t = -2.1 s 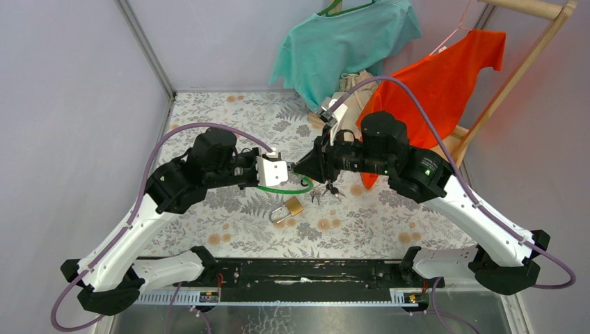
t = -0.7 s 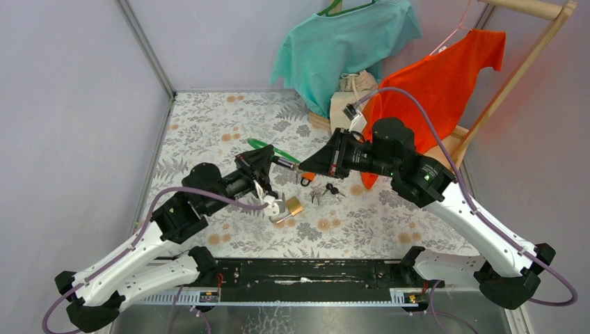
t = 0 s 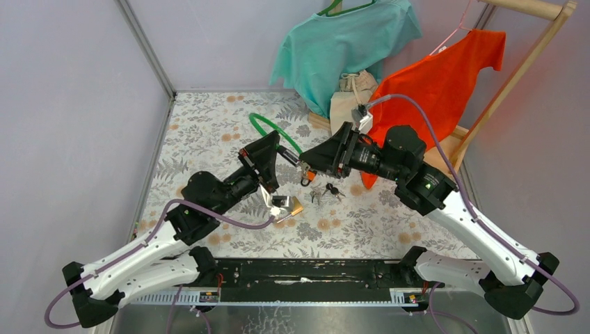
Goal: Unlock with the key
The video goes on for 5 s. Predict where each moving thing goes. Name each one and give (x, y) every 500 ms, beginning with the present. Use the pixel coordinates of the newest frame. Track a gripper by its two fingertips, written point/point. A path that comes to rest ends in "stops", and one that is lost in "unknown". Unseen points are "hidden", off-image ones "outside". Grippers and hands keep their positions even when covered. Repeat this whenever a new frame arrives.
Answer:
green cable lock: (278, 142) (294, 151) (300, 164) (295, 157) (292, 176) (294, 201) (294, 207) stops
cable lock keys on a ring: (302, 169) (307, 141) (313, 143) (299, 120) (290, 132) (286, 158) (285, 167) stops
robot's left gripper: (281, 135)/(281, 136) (284, 123)/(285, 124) (289, 136)/(289, 137) (281, 125)/(282, 127) (260, 138)/(260, 139) (260, 178)/(260, 179) (262, 177)/(262, 178) (253, 170)/(267, 184) (253, 157)/(271, 173) (251, 150)/(270, 165) (253, 153)/(272, 168)
robot's right gripper: (301, 155)/(304, 160) (321, 164)/(332, 143) (304, 166)/(308, 153) (312, 163)/(312, 163) (328, 173)/(328, 173) (341, 203)/(341, 203) (346, 214)/(348, 214) (347, 216)/(360, 217) (331, 199)/(342, 200) (324, 207)/(330, 207) (319, 197)/(328, 197)

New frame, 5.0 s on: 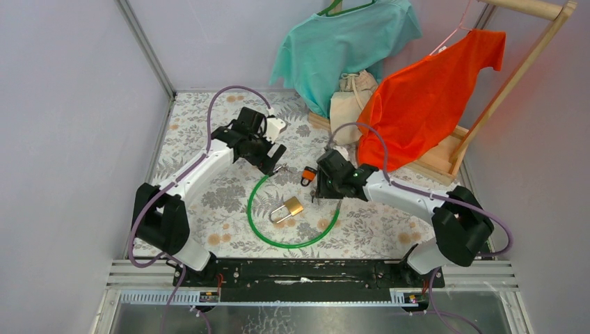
small silver padlock keys: (316, 195) (316, 195) (317, 195) (316, 196) (313, 195) (305, 194) (293, 197) (288, 201) (286, 202) (286, 201) (285, 197)
robot's left gripper: (253, 153)/(272, 168) (247, 149)/(267, 163) (248, 150)/(268, 164) (247, 150)/(267, 164) (251, 154)/(270, 167) (270, 174)/(280, 186) (281, 186)/(284, 194) stops
robot's right gripper: (317, 194)/(327, 195) (318, 189)/(326, 189) (319, 192)/(323, 191) (317, 192)/(317, 192) (315, 191)/(315, 191) (307, 188)/(307, 188) (295, 189)/(295, 189) (290, 199)/(290, 199) (289, 198)/(289, 198) (289, 197)/(289, 197) (287, 199)/(294, 190)

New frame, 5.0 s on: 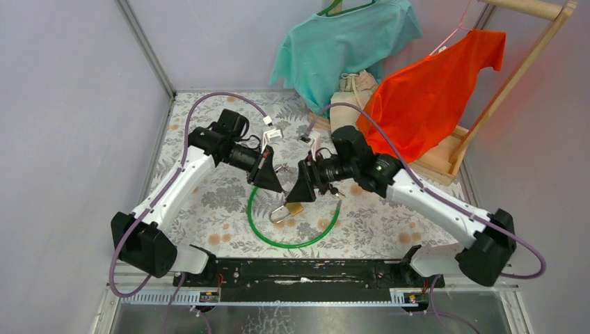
small silver padlock keys: (285, 197) (289, 186) (289, 188) (288, 186) (295, 188) (307, 193) (320, 199) (323, 196) stops
robot's left gripper: (283, 190)/(283, 190) (285, 182)/(285, 182) (285, 181)/(285, 181) (286, 180)/(286, 180) (284, 171)/(288, 185) (276, 178)/(284, 193) (280, 201)/(291, 215) (274, 198)/(282, 210) (270, 189)/(276, 202) (280, 185)/(284, 208) (276, 199)/(275, 218)
robot's right gripper: (287, 199)/(295, 190) (291, 193)/(296, 181) (290, 186)/(292, 178) (290, 182)/(290, 182) (296, 180)/(296, 180) (310, 192)/(310, 192) (325, 198)/(325, 198) (328, 195)/(328, 195) stops

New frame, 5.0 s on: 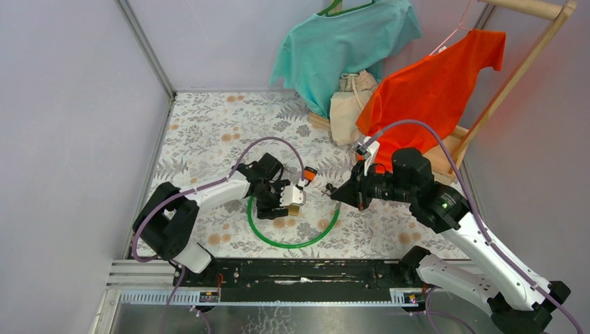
brass padlock: (283, 208) (282, 208) (281, 206) (278, 205) (271, 211) (270, 212) (272, 215) (273, 217) (273, 218) (273, 219) (270, 213)
small silver padlock keys: (327, 195) (327, 195) (328, 195) (329, 195) (330, 196) (332, 196) (335, 195) (344, 197) (344, 197) (344, 197) (340, 194)
robot's left gripper: (275, 200)/(274, 218) (272, 202)/(271, 214) (271, 211)/(271, 211) (272, 211)/(272, 211) (273, 211)/(273, 211) (274, 207)/(275, 217) (273, 208)/(274, 226) (275, 209)/(273, 224) (267, 212)/(265, 226) (265, 215)/(263, 225) (264, 217)/(263, 221)
robot's right gripper: (332, 194)/(332, 194) (332, 194)/(332, 194) (333, 195)/(333, 195) (333, 195)/(333, 195) (335, 195)/(335, 195) (336, 194)/(336, 194) (340, 194)/(340, 194) (348, 197)/(348, 197) stops

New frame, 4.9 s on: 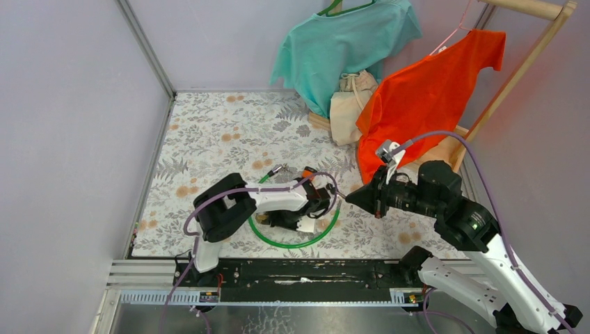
brass padlock: (272, 219) (254, 177) (253, 172) (265, 179) (271, 186) (273, 190) stops
small silver padlock keys: (342, 196) (330, 185) (313, 187) (305, 189) (301, 195) (299, 197) stops
robot's left gripper: (263, 218)/(262, 222) (265, 178)/(266, 181) (266, 171)/(267, 173) (280, 179)/(279, 181) (285, 187)/(284, 190) (287, 194)/(286, 197) stops
robot's right gripper: (346, 196)/(346, 196) (338, 185)/(338, 185) (317, 185)/(317, 185) (310, 188)/(310, 188) (306, 194)/(306, 194) (305, 197)/(305, 197) (304, 197)/(304, 197) (305, 194)/(305, 194) (304, 196)/(304, 196) stops

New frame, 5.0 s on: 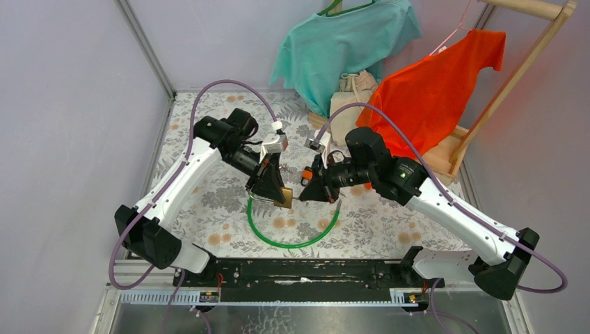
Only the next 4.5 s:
brass padlock: (274, 195) (270, 193) (266, 192) (266, 188) (266, 184) (268, 185) (270, 187) (270, 187) (267, 186) (261, 185)
robot's left gripper: (287, 198)/(286, 201) (287, 195)/(287, 197) (282, 192)/(282, 195) (280, 187)/(281, 190) (282, 182)/(282, 186) (284, 184)/(284, 188) (287, 187)/(287, 191) (287, 187)/(287, 190) (284, 185)/(284, 188) (278, 181)/(278, 185)
robot's right gripper: (300, 196)/(300, 196) (293, 193)/(293, 193) (288, 189)/(288, 189) (289, 185)/(289, 185) (291, 180)/(292, 179) (299, 188)/(304, 177) (301, 183)/(303, 175) (297, 186)/(298, 181) (292, 184)/(292, 184) (287, 180)/(287, 180)

